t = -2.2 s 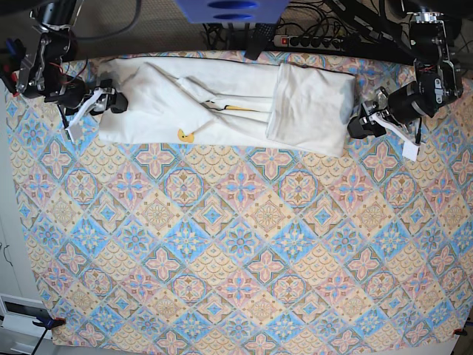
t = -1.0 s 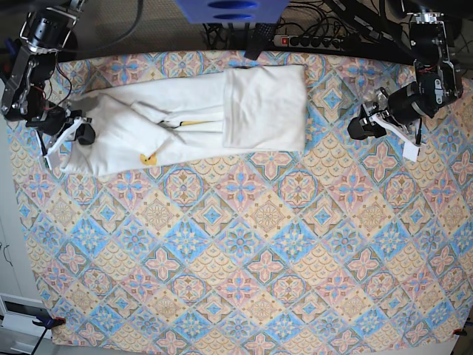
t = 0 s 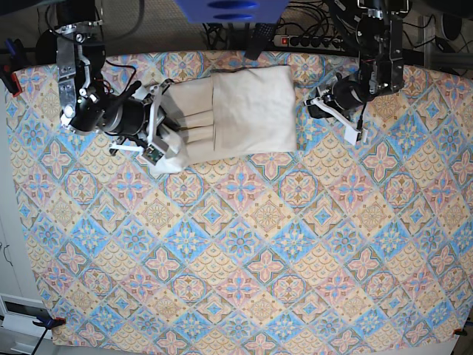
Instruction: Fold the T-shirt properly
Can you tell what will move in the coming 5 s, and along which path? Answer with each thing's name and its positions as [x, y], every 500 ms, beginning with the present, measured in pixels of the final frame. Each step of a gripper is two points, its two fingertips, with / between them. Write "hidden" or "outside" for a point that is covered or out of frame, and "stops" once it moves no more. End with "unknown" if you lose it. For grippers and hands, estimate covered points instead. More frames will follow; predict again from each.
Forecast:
robot's left gripper: [313, 110]/[311, 110] [282, 120]/[281, 120] [269, 131]/[269, 131] [281, 125]/[280, 125] [281, 125]/[280, 125] [281, 125]/[280, 125] [303, 118]/[302, 119] [311, 137]/[295, 137] [308, 160]/[292, 169] [296, 156]/[283, 166] [276, 157]/[274, 158]
robot's right gripper: [169, 120]/[167, 122] [227, 119]/[225, 122] [241, 119]/[240, 123] [251, 132]/[245, 148] [208, 149]/[199, 164] [193, 113]/[190, 120] [235, 108]/[233, 115] [225, 141]/[223, 148] [214, 139]/[211, 145] stops

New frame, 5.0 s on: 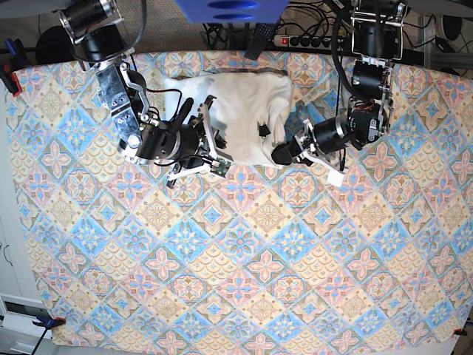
white T-shirt: [229, 117] [234, 126] [234, 126] [234, 126] [234, 126] [234, 126] [232, 128] [229, 132] [220, 135] [207, 146] [202, 150]
robot's left gripper: [276, 157]/[274, 158] [276, 178]/[274, 179] [278, 170]/[276, 171] [326, 158]/[309, 164] [270, 124]/[252, 122] [267, 99]/[258, 97] [273, 78]/[266, 76] [270, 98]/[269, 98] [264, 132]/[263, 132] [243, 173]/[242, 173] [269, 172]/[268, 172]
robot's right gripper: [213, 140]/[210, 146] [214, 139]/[210, 145] [214, 139]/[210, 145] [209, 143]/[205, 149] [190, 148]/[187, 153] [188, 162]/[185, 167] [182, 179]/[181, 180] [178, 159]/[177, 160] [159, 124]/[158, 125] [142, 119]/[141, 120] [178, 113]/[177, 114]

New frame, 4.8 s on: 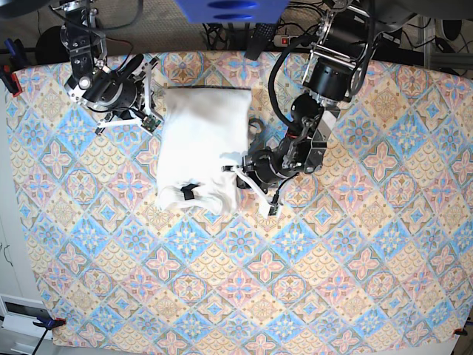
white T-shirt: [202, 150] [202, 150] [202, 150] [196, 151] [161, 153] [135, 160] [112, 167] [106, 168] [106, 168] [107, 169] [110, 174]
robot's left gripper: [235, 181]/[234, 180] [325, 154]/[324, 154] [338, 144]/[338, 144] [334, 148]/[333, 149] [333, 149]/[333, 149] [333, 148]/[332, 148] [332, 148]/[331, 148] [332, 130]/[331, 130] [332, 125]/[331, 125] stops
robot's right gripper: [146, 103]/[145, 104] [229, 128]/[228, 129] [252, 132]/[251, 134] [237, 126]/[236, 127] [188, 129]/[187, 129] [153, 132]/[152, 133] [135, 139]/[134, 140] [128, 127]/[127, 128] [86, 104]/[85, 105] [98, 105]/[97, 106] [117, 112]/[116, 113]

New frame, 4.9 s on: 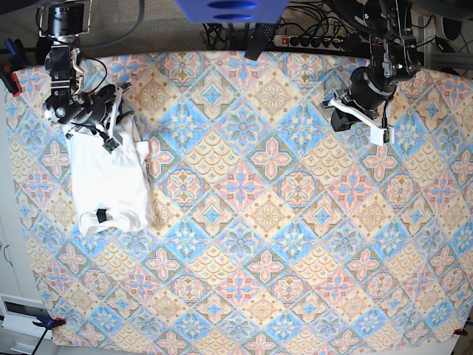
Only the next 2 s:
robot's left gripper: [332, 125]/[331, 125] [344, 109]/[343, 109] [356, 58]/[355, 58] outside outside
robot's right gripper: [114, 112]/[113, 113] [102, 95]/[101, 96] [63, 47]/[63, 48] outside outside

